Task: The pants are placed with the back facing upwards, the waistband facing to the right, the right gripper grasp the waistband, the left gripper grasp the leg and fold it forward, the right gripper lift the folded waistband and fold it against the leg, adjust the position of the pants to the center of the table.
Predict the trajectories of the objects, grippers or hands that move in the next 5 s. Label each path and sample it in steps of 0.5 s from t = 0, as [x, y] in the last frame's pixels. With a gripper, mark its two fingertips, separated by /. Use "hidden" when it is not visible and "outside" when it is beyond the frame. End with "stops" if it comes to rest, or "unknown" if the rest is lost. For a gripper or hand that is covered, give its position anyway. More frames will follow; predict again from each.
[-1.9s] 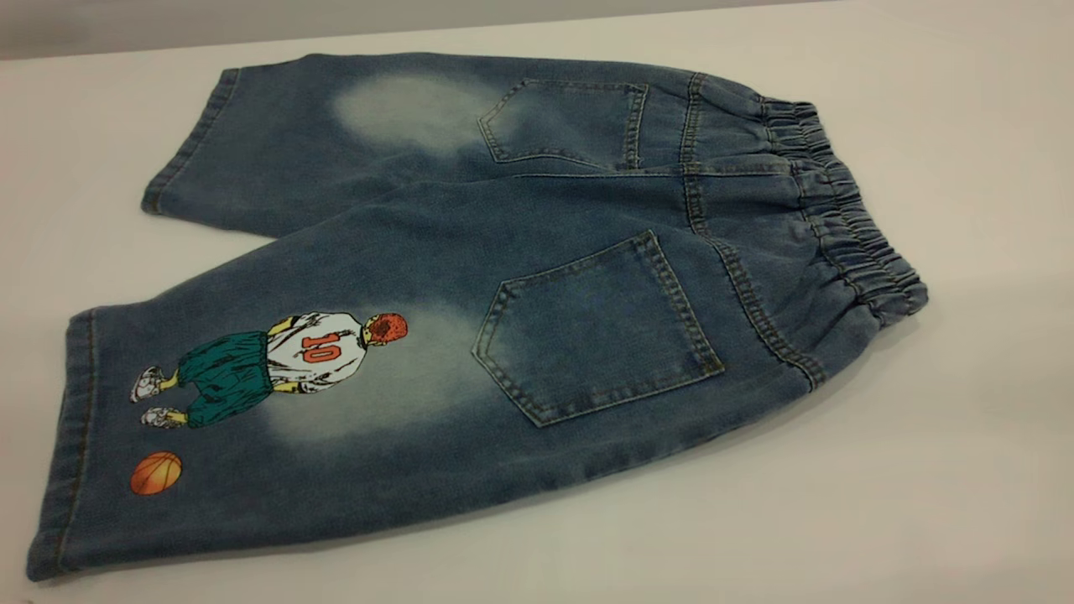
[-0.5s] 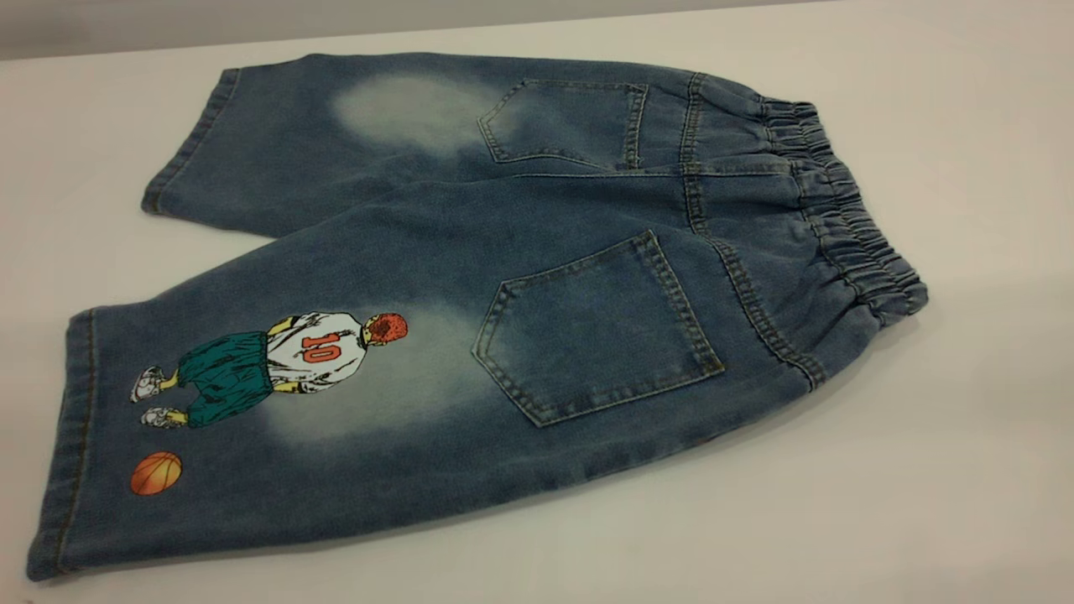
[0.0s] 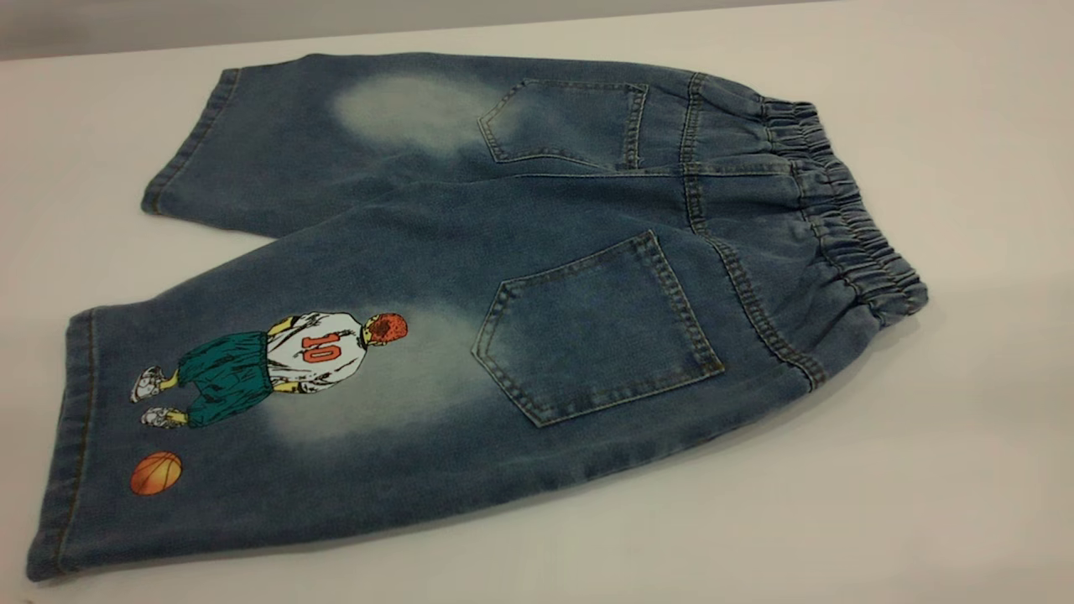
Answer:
left gripper: outside outside outside outside [218, 12]/[200, 54] [217, 14]/[198, 56] [217, 15]/[198, 58] [217, 17]/[198, 60] [217, 17]/[198, 60] [218, 41]/[195, 82] [194, 131]/[172, 163]
right gripper: outside outside outside outside [928, 255]/[980, 273] [935, 233]/[977, 263] [915, 270]/[956, 301] [895, 309]/[932, 338] [873, 280]/[902, 317] [848, 271]/[875, 306] [844, 270]/[864, 291]

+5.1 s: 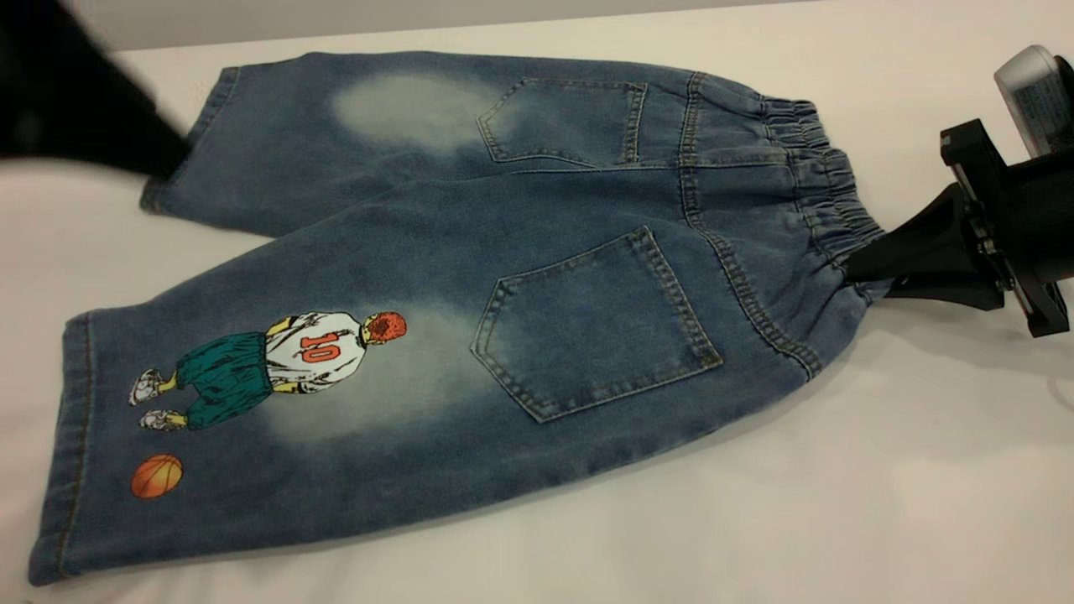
blue denim pants: [453, 290] [453, 289] [453, 289] [453, 288] [453, 287] [453, 287] [453, 287] [457, 284] [466, 272] [475, 259] [481, 242]
left gripper: [190, 148]/[168, 178] [127, 435]/[99, 463] [56, 532]/[25, 567] [58, 530]/[31, 563] [83, 541]/[73, 585] [94, 545]/[84, 587] [106, 546]/[101, 582] [96, 519]/[96, 539] [74, 364]/[73, 382] [52, 208]/[50, 226] [39, 70]/[35, 87]
right gripper: [844, 270]/[863, 289] [837, 246]/[852, 263] [837, 245]/[852, 261] [835, 240]/[850, 257] [832, 228]/[847, 247] [832, 228]/[847, 247] [833, 228]/[847, 247] [837, 230]/[850, 248] [851, 238]/[865, 258] [866, 246]/[880, 267] [879, 242]/[893, 264]

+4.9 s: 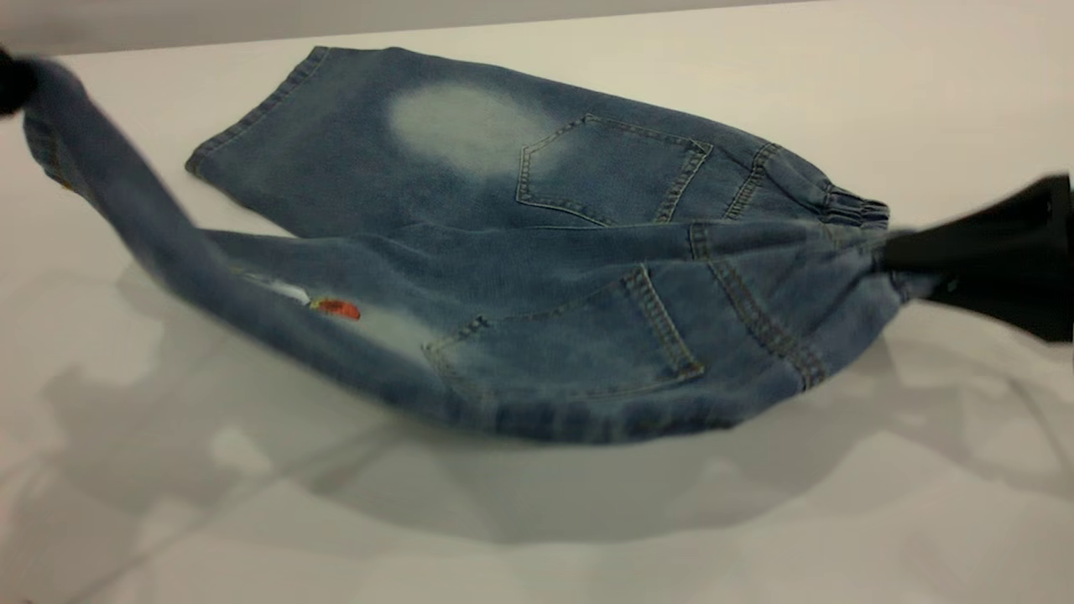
blue denim pants: [483, 248] [467, 206] [461, 176] [489, 158] [518, 136] [504, 128] [498, 131] [501, 135] [503, 140] [506, 150] [512, 166]
left gripper: [34, 77]/[30, 94] [69, 35]/[62, 52] [131, 13]/[121, 30] outside outside outside [198, 0]/[188, 3] [222, 2]/[207, 3] [246, 4]/[227, 3] [250, 10]/[222, 12] [262, 23]/[232, 30]
right gripper: [878, 253]/[893, 275] [883, 181]/[896, 205] [891, 106]/[903, 129] [899, 98]/[901, 123] [915, 99]/[918, 124] [936, 123]/[934, 150] [953, 116]/[950, 143] [958, 99]/[954, 128] [962, 81]/[959, 113] [935, 42]/[936, 78] [892, 25]/[916, 80]

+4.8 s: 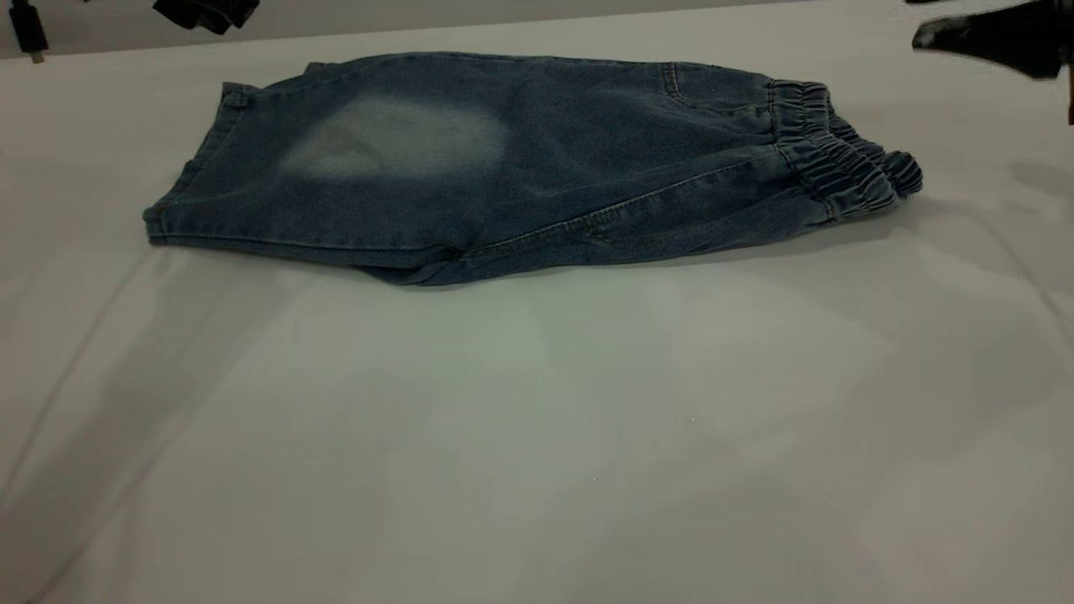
blue denim pants: [512, 166] [512, 166] [512, 166] [512, 166] [512, 166] [502, 165] [472, 155] [502, 168] [540, 185] [530, 183] [519, 181]
left gripper: [240, 23]/[211, 32] [307, 23]/[274, 25] outside outside outside outside [493, 151]/[470, 164] [549, 161]/[529, 178] [602, 168]/[587, 191] [574, 199]/[556, 220] [551, 229]/[531, 248]
right gripper: [906, 0]/[913, 40] [864, 77]/[921, 163] [861, 151]/[918, 243] [838, 157]/[887, 247] [813, 134]/[856, 218] [793, 147]/[820, 178] [765, 62]/[790, 83] outside outside outside outside

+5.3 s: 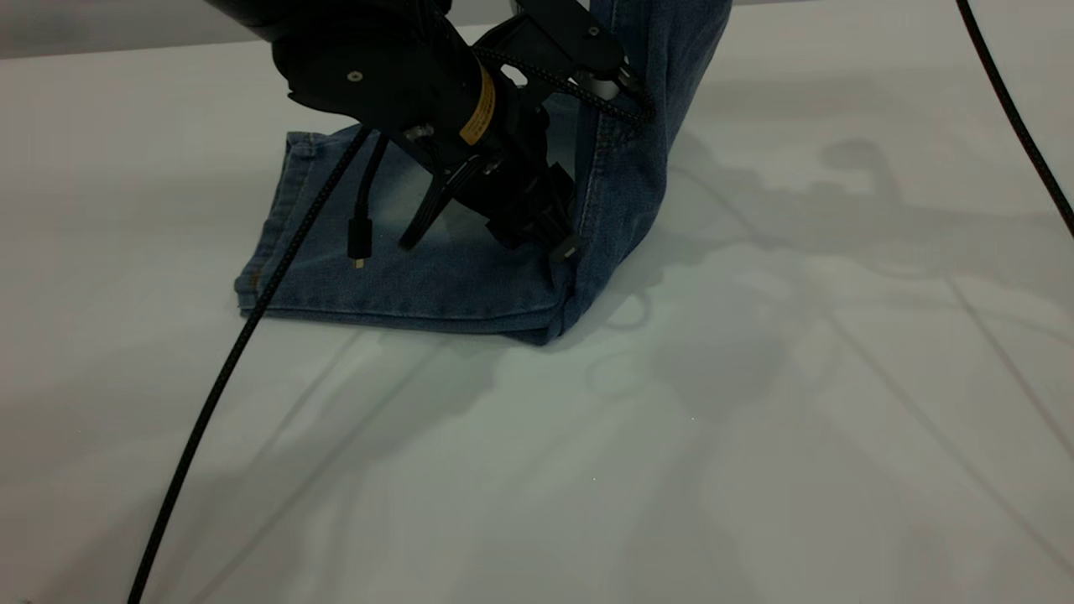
blue denim pants: [512, 181] [505, 184] [470, 198] [454, 208] [403, 208] [396, 226] [389, 237] stops
left gripper: [577, 238]/[562, 258] [497, 128]/[477, 148] outside outside outside outside outside outside outside outside outside
right gripper: outside outside outside [420, 0]/[446, 13] [295, 34]/[319, 50] [236, 92]/[299, 121] [133, 81]/[247, 128] [93, 86]/[207, 143] [60, 131]/[186, 151] [192, 176]/[313, 159] [274, 202]/[378, 193]

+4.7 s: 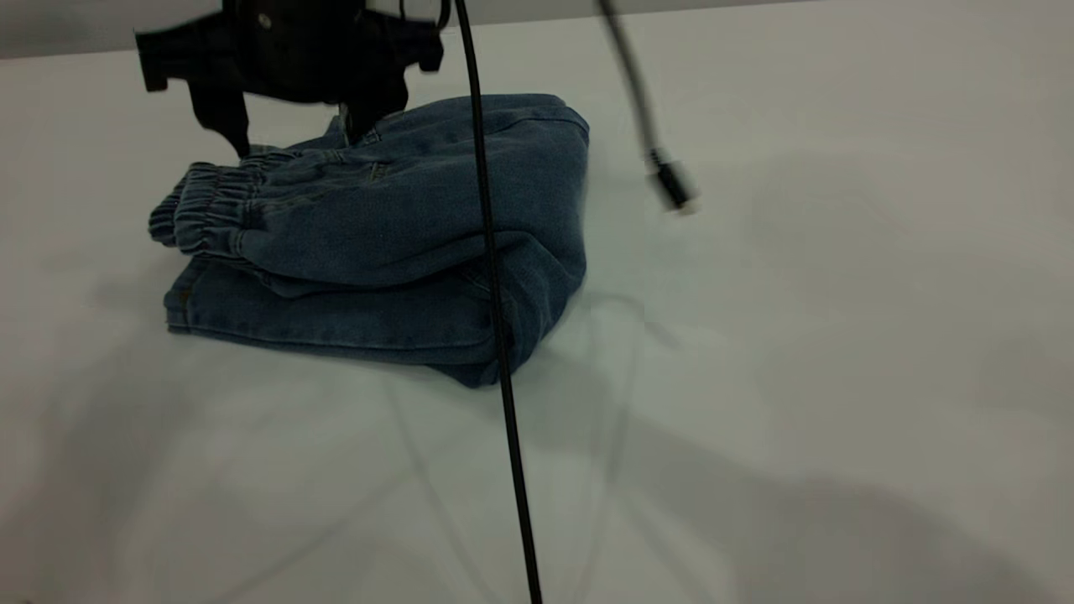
blue denim pants: [389, 237] [394, 238] [466, 240] [521, 241] [537, 240] stops
right gripper: [243, 154]/[352, 143] [299, 238]/[399, 228] [387, 263]/[476, 232] [450, 279]/[532, 236] [435, 224]/[520, 183] outside outside outside outside outside outside

